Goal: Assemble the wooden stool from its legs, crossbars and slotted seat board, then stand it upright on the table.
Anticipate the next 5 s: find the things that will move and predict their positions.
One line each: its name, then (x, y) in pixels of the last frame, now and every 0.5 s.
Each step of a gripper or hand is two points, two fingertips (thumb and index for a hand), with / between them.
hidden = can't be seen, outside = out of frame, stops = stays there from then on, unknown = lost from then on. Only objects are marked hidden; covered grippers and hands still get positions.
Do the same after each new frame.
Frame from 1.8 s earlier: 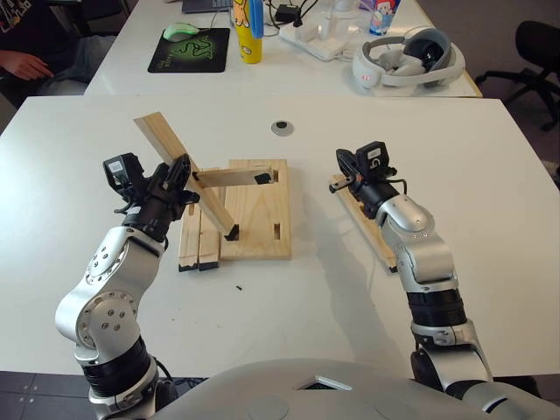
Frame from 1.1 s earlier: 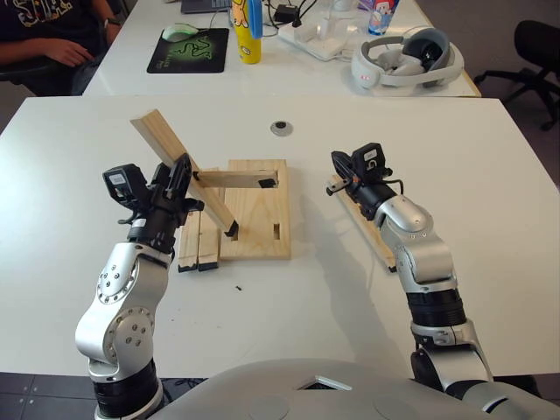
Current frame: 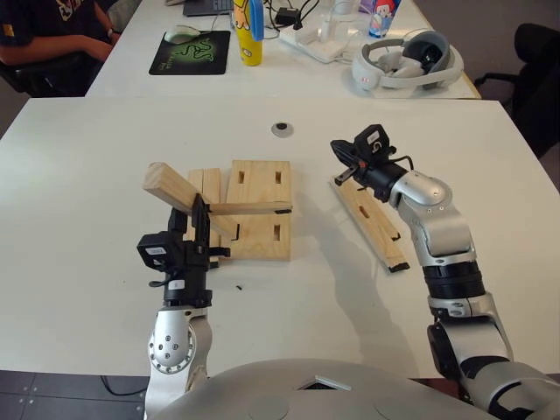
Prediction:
wooden stool leg: (190, 200) (203, 196) (199, 192) (194, 184) stops
wooden stool leg: (191, 219) (190, 219) (188, 219) (185, 219) (185, 219) (185, 219) (185, 219) (185, 219) (182, 216) (170, 207) (169, 207)
left gripper: (178, 196)/(199, 193) (193, 195)/(215, 191) (187, 191)/(209, 186) (177, 182)/(207, 178) (151, 93)/(184, 94) (84, 34)/(123, 33) (70, 99)/(99, 96) (151, 213)/(169, 213) (167, 234)/(185, 240) (147, 221)/(165, 228) (152, 214)/(174, 223)
right gripper: (331, 143)/(335, 140) (331, 139)/(335, 136) (332, 145)/(336, 144) (337, 147)/(341, 144) (336, 146)/(341, 145) (338, 171)/(341, 169) (324, 215)/(327, 212) (296, 227)/(299, 223) (296, 231)/(300, 228) (294, 234)/(297, 230) (283, 243)/(287, 239)
human hand on the left: (110, 47)/(109, 58) (110, 50)/(108, 60) (102, 58)/(101, 67) outside outside outside (114, 2)/(119, 0) outside outside outside outside
human hand on the right: outside outside outside outside outside outside outside outside (486, 2)/(492, 6) (513, 4)/(517, 10) outside

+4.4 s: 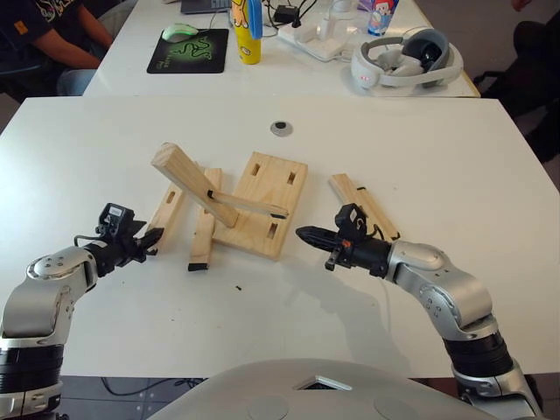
wooden stool leg: (170, 207) (169, 207) (168, 207) (167, 203) (155, 136) (155, 15) (231, 24) (307, 33) (321, 36) (332, 40) (355, 44)
left gripper: (146, 222)/(164, 229) (151, 215)/(172, 224) (151, 221)/(172, 229) (148, 223)/(168, 229) (136, 164)/(160, 170) (133, 45)/(173, 55) (196, 66)/(232, 80) (259, 86)/(292, 105) (270, 91)/(303, 112) (274, 101)/(300, 124) (259, 85)/(281, 103)
right gripper: (296, 232)/(299, 228) (285, 241)/(289, 237) (281, 245)/(285, 241) (282, 242)/(287, 238) (309, 192)/(314, 189) (368, 68)/(378, 67) (358, 37)/(373, 36) (348, 6)/(368, 6) (342, 0)/(367, 0) outside outside

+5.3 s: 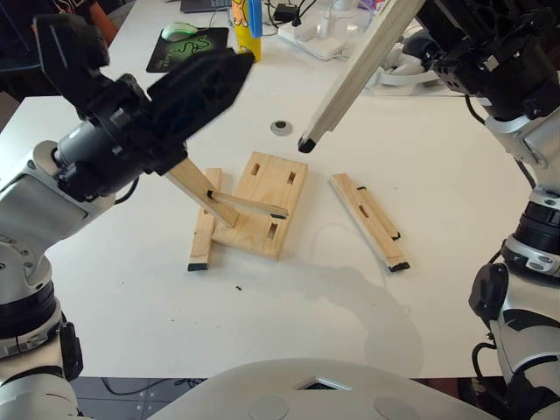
slotted wooden seat board: (261, 206) (261, 206) (260, 206) (262, 206) (269, 207) (277, 208) stops
wooden stool leg: (194, 185) (194, 185) (191, 184) (193, 185) (206, 192) (220, 199) (220, 199) (220, 199) (219, 199) (216, 199) (213, 199)
wooden crossbar: (248, 205) (248, 205) (245, 204) (246, 205) (261, 208) (276, 211) (276, 211) (276, 211) (275, 211) (272, 213) (269, 214)
wooden stool leg: (375, 48) (351, 105) (313, 171) (321, 160) (375, 111) (429, 61) (359, 21) (285, 10) (283, 55) (322, 126) (350, 186)
left gripper: (229, 50)/(254, 57) outside (162, 120)/(173, 121) (190, 169)/(201, 173) (204, 185)/(214, 193) (219, 202)/(227, 213) (206, 154)/(223, 168) (215, 105)/(244, 115) (213, 98)/(241, 104) (199, 121)/(223, 124) (188, 139)/(209, 141)
right gripper: outside (355, 73)/(373, 64) (293, 188)/(308, 166) (305, 171)/(320, 152) (364, 107)/(378, 96) (423, 44)/(435, 39) (444, 0)/(459, 0) outside (290, 35)/(313, 32) (315, 124)/(329, 111) (330, 197)/(339, 177)

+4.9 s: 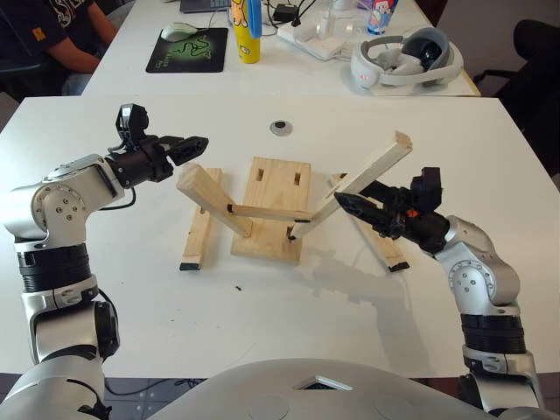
slotted wooden seat board: (274, 211) (272, 212) (264, 214) (263, 214) (263, 213) (274, 213) (280, 213) (278, 212) (276, 210) stops
wooden stool leg: (213, 199) (209, 199) (192, 197) (190, 196) (190, 195) (210, 201) (223, 204) (222, 203) (219, 201) (216, 199) (214, 198)
wooden crossbar: (270, 213) (266, 214) (249, 218) (247, 217) (248, 216) (269, 216) (281, 216) (280, 215) (277, 213) (273, 211) (270, 209)
wooden stool leg: (353, 184) (337, 193) (334, 212) (330, 212) (329, 209) (342, 200) (351, 201) (348, 204) (344, 202) (340, 201) (336, 198)
left gripper: (187, 139)/(208, 141) (191, 136)/(212, 140) (188, 135)/(210, 138) (184, 137)/(208, 139) (183, 143)/(208, 145) (182, 156)/(208, 155) (182, 162)/(207, 160) (183, 154)/(210, 153) (183, 140)/(213, 142) (184, 126)/(217, 131) (180, 121)/(214, 128)
right gripper: (334, 194)/(342, 175) (315, 207)/(325, 184) (314, 227)/(319, 203) (309, 228)/(314, 204) (308, 225)/(314, 201) (322, 218)/(325, 193) (332, 220)/(334, 194) (329, 223)/(332, 196) (325, 222)/(328, 195) (321, 220)/(324, 195) (317, 218)/(320, 192)

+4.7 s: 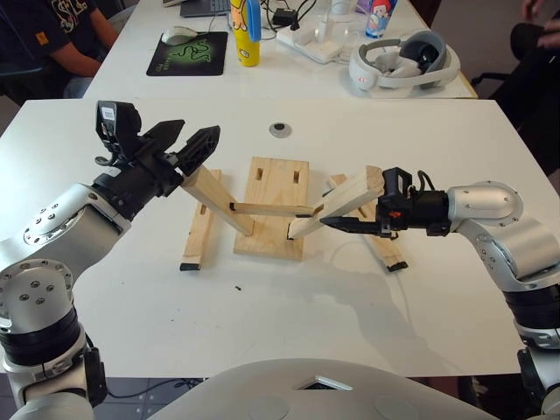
slotted wooden seat board: (274, 208) (273, 208) (272, 208) (271, 207) (267, 208) (264, 208) (262, 208) (262, 208) (265, 209) (268, 212) (267, 216)
wooden stool leg: (215, 199) (213, 198) (211, 198) (208, 198) (203, 197) (201, 197) (203, 198) (205, 199) (207, 199) (210, 201) (209, 205)
wooden crossbar: (272, 210) (269, 208) (266, 206) (262, 205) (257, 204) (254, 204) (255, 205) (257, 205) (260, 205) (264, 208) (265, 212)
wooden stool leg: (339, 200) (334, 197) (329, 194) (324, 190) (316, 186) (311, 188) (310, 193) (310, 195) (313, 194) (317, 196) (319, 202)
left gripper: (185, 121)/(219, 127) (177, 122)/(211, 129) (170, 123)/(203, 131) (162, 124)/(195, 132) (153, 124)/(188, 129) (149, 124)/(185, 128) (154, 125)/(189, 130) (158, 125)/(193, 130) (160, 123)/(196, 129) (163, 120)/(200, 129) outside
right gripper: (319, 220)/(323, 194) (316, 216)/(319, 191) (313, 213)/(315, 188) (309, 209)/(310, 185) (302, 206)/(303, 183) (297, 208)/(299, 184) (296, 214)/(298, 189) (296, 215)/(297, 190) (299, 214)/(300, 189) (303, 217)/(304, 192) (304, 223)/(306, 198)
human hand on the right: (536, 14)/(526, 18) outside outside outside outside outside outside (534, 32)/(535, 41) (550, 44)/(551, 52) (535, 39)/(534, 48) (507, 26)/(507, 35)

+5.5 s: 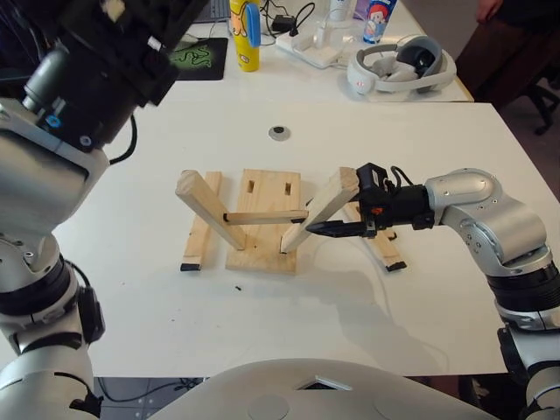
slotted wooden seat board: (266, 220) (258, 205) (257, 201) (259, 200) (256, 199) (264, 196) (271, 193) (275, 190) (277, 188) (272, 185) (267, 182)
wooden stool leg: (209, 209) (192, 181) (193, 176) (195, 175) (195, 175) (207, 173) (218, 170) (222, 169) (225, 166) (223, 162) (220, 158)
wooden crossbar: (266, 217) (247, 194) (247, 189) (249, 188) (250, 189) (260, 187) (268, 183) (271, 180) (273, 177) (270, 174) (267, 171)
wooden stool leg: (322, 207) (296, 190) (293, 186) (295, 186) (298, 185) (311, 180) (318, 174) (320, 170) (322, 166) (318, 164) (314, 163)
left gripper: outside (281, 148)/(308, 151) (272, 136)/(279, 137) (272, 165)/(279, 166) outside (165, 94)/(172, 93) (171, 93)/(178, 92) (181, 91)/(188, 90) (189, 88)/(196, 87) (189, 84)/(196, 83) (188, 81)/(195, 80)
right gripper: (306, 228)/(307, 204) (280, 207)/(288, 186) (277, 203)/(285, 182) (279, 203)/(287, 182) (282, 202)/(290, 181) (295, 198)/(301, 177) (303, 193)/(308, 171) (305, 189)/(311, 167) (308, 185)/(313, 162) (303, 182)/(309, 161) (298, 180)/(304, 159)
human hand on the right: (478, 14)/(480, 22) (532, 55)/(531, 65) outside (510, 37)/(508, 47) (518, 44)/(517, 54) outside outside outside outside outside outside

